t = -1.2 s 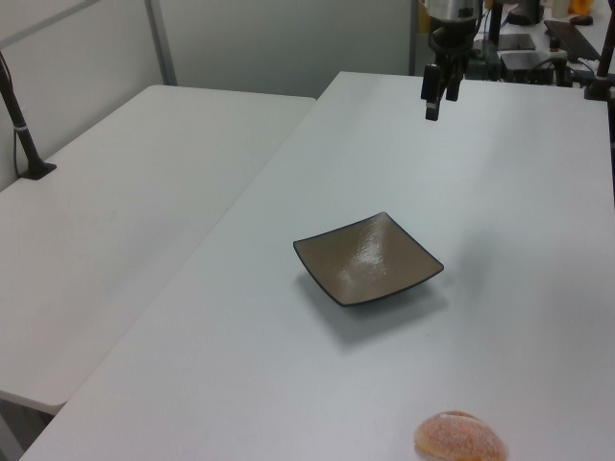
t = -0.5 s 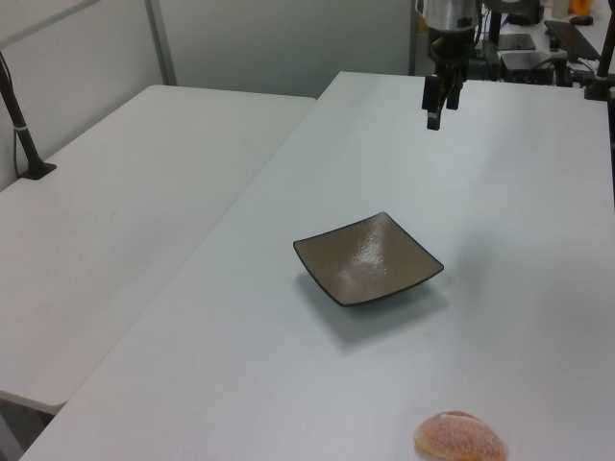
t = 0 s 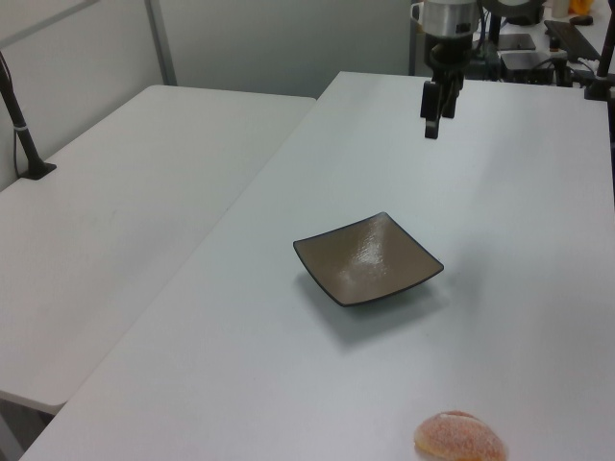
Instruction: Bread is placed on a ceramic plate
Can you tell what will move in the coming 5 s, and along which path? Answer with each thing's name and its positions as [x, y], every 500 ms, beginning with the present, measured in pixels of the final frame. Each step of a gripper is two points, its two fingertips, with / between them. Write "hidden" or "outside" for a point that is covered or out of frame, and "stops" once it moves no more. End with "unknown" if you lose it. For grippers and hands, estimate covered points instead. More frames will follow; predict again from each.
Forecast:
bread roll: [461, 438] [461, 438] [461, 438] [461, 438] [454, 431] [446, 424] [409, 361] [375, 285] [370, 258] [376, 259] [375, 265]
gripper: [447, 120]/[431, 139] [444, 188]/[438, 211] [457, 302]/[458, 336] [471, 375]/[477, 422] [464, 400]/[469, 449] [463, 421]/[465, 440] [429, 368]/[428, 385] [384, 274]/[378, 285] [381, 247]/[373, 260] [387, 234]/[369, 263] [401, 224]/[385, 254]

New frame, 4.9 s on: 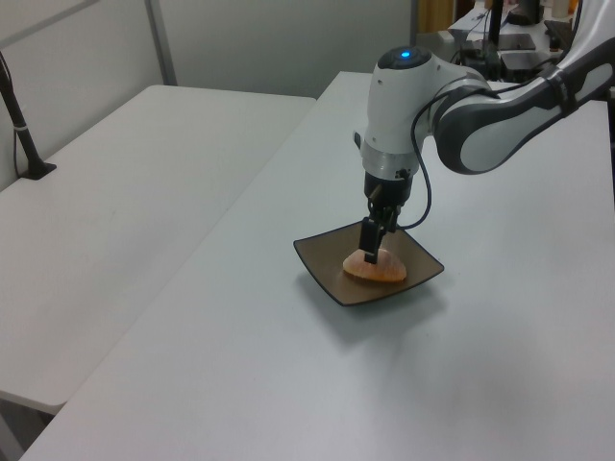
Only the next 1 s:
gripper: [390, 231]/[372, 260] [425, 166]/[410, 192] [449, 98]/[430, 116]

